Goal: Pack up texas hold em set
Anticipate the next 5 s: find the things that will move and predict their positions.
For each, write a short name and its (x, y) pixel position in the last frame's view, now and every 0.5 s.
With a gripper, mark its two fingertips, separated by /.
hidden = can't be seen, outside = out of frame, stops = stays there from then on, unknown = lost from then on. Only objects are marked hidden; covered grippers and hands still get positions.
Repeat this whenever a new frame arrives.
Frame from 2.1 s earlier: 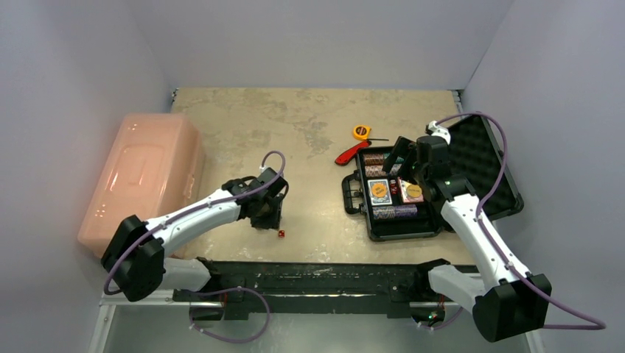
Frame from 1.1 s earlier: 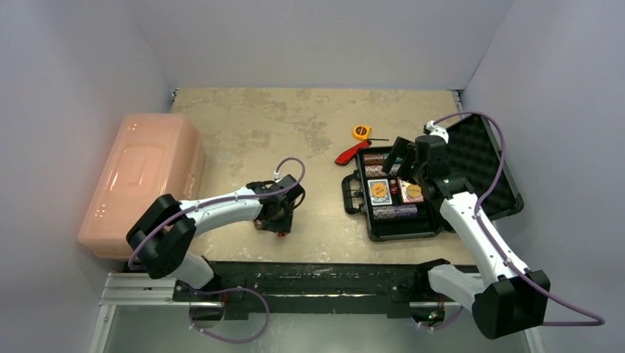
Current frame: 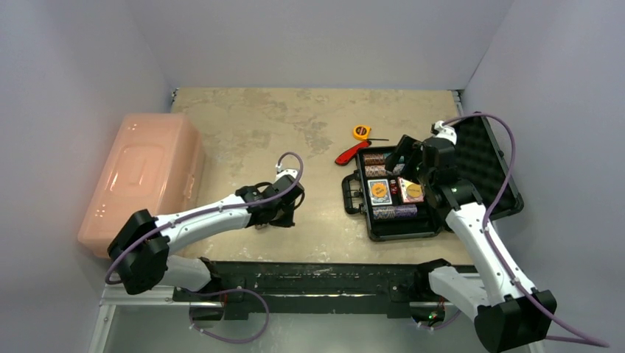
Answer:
robot's left gripper: (290, 223)/(291, 223) (289, 194)/(290, 194) (323, 180)/(324, 180) (361, 169)/(361, 169) (386, 163)/(387, 164) (395, 168)/(396, 169) (398, 179)/(399, 179) (397, 187)/(397, 187) (398, 190)/(399, 190) (395, 187)/(403, 192) (393, 180)/(406, 187)
robot's right gripper: (388, 158)/(413, 169) (393, 154)/(418, 166) (416, 137)/(439, 155) (444, 130)/(462, 153) (450, 126)/(470, 149) (456, 131)/(476, 153) (455, 134)/(476, 156) (453, 135)/(473, 157) stops

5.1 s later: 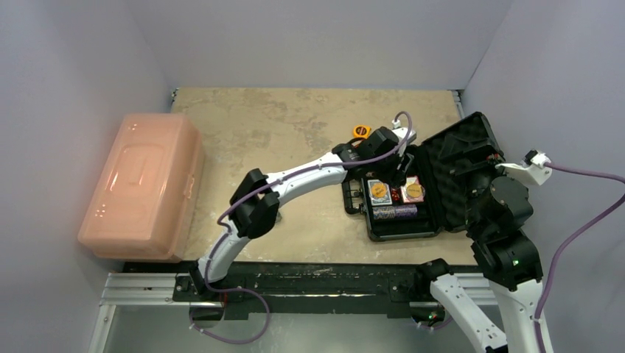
robot's left gripper: (393, 174)/(406, 183) (347, 146)/(373, 161) (272, 139)/(304, 147) (227, 142)/(262, 150) (218, 150)/(253, 157) (220, 150)/(253, 157) (220, 151)/(253, 159) (220, 152)/(253, 159) (219, 152)/(252, 159) (213, 151)/(247, 158) (211, 151)/(245, 157)
robot's right gripper: (449, 135)/(470, 156) (434, 131)/(458, 147) (382, 131)/(406, 137) (338, 147)/(363, 148) (296, 167)/(322, 163) (274, 187)/(298, 179) (266, 197)/(289, 189) (263, 204)/(284, 195) (263, 211)/(281, 203) (264, 213)/(279, 205) (267, 212)/(277, 207)

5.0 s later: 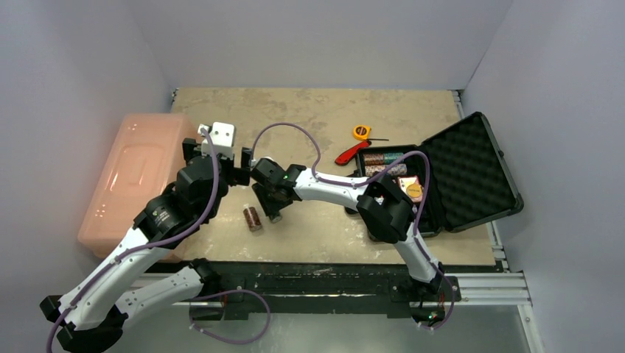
green poker chip stack: (272, 212) (274, 209) (295, 200) (345, 195) (375, 198) hidden (389, 218) (388, 222) stops
robot's right gripper: (267, 212)/(277, 207) (270, 211)/(279, 206) (282, 198)/(292, 194) (348, 185)/(360, 188) (383, 194)/(392, 203) (394, 202)/(399, 213) (389, 210)/(394, 221) (390, 213)/(394, 224) stops

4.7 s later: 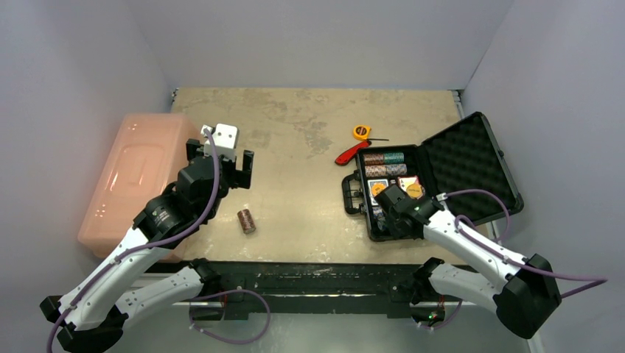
robot's left gripper: (215, 153)/(247, 160) (216, 153)/(248, 160) (216, 153)/(248, 161) (216, 154)/(248, 161) (217, 154)/(249, 162) (218, 155)/(250, 162) (220, 155)/(251, 163) (217, 153)/(246, 158) (217, 155)/(247, 158) (215, 190)/(247, 187) (227, 214)/(253, 208)
robot's right gripper: (388, 217)/(392, 228) (387, 217)/(392, 228) (385, 209)/(393, 228) (397, 199)/(405, 211) (409, 214)/(410, 216) (402, 220)/(402, 220) (394, 212)/(396, 215) (386, 190)/(401, 205) (382, 180)/(405, 196) (381, 177)/(406, 190) (375, 175)/(399, 186)

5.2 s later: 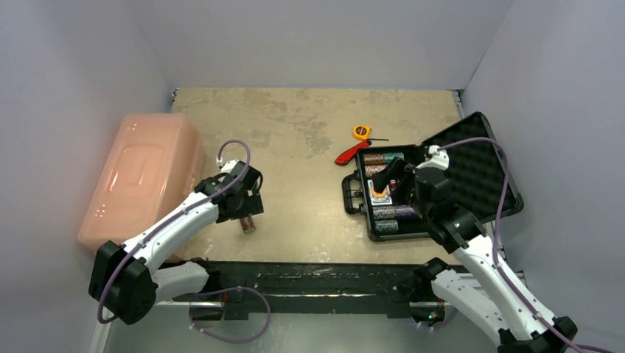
red-brown poker chip stack: (246, 221) (246, 221) (246, 221) (248, 220) (253, 217) (266, 211) (291, 203) (312, 200) (325, 203) (334, 205) (337, 205)
robot's left gripper: (231, 218)/(255, 212) (237, 229)/(259, 222) (242, 229)/(260, 223) (246, 229)/(255, 226) (248, 226)/(258, 224) (261, 217)/(271, 216) (284, 206)/(293, 208) (304, 206)/(312, 209) (318, 208)/(326, 213) (327, 209)/(335, 214) (330, 209)/(337, 215)
robot's right gripper: (374, 175)/(398, 184) (371, 176)/(395, 182) (368, 179)/(392, 184) (367, 180)/(390, 185) (364, 181)/(388, 187) (360, 182)/(382, 187) (350, 185)/(370, 190) (341, 191)/(358, 198) (336, 189)/(350, 196) (334, 189)/(347, 196) (333, 193)/(345, 200)

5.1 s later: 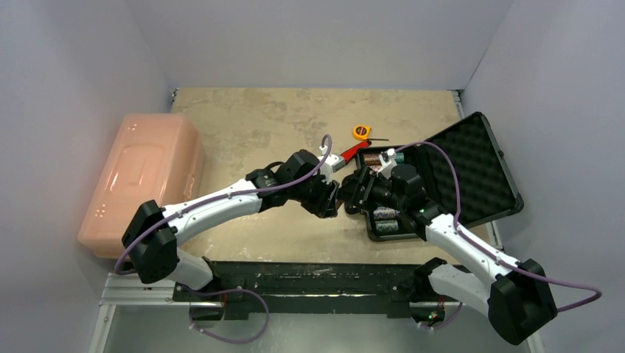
red-brown poker chip stack: (337, 205) (338, 205) hidden hidden (345, 211) (346, 207) (355, 205) (371, 209) (385, 211) (397, 213) (407, 218)
robot's left gripper: (330, 209)/(337, 214) (333, 209)/(341, 214) (336, 207)/(343, 212) (336, 206)/(343, 211) (332, 196)/(349, 210) (311, 191)/(331, 205) (280, 183)/(303, 196) (265, 172)/(289, 188) (257, 174)/(284, 193) (255, 175)/(282, 194) (259, 177)/(285, 197)
robot's right gripper: (333, 193)/(344, 200) (333, 194)/(341, 199) (333, 196)/(340, 200) (334, 196)/(339, 200) (337, 201)/(343, 204) (341, 198)/(348, 201) (351, 196)/(359, 199) (368, 200)/(377, 205) (384, 204)/(394, 210) (402, 201)/(412, 209) (412, 206)/(420, 215)

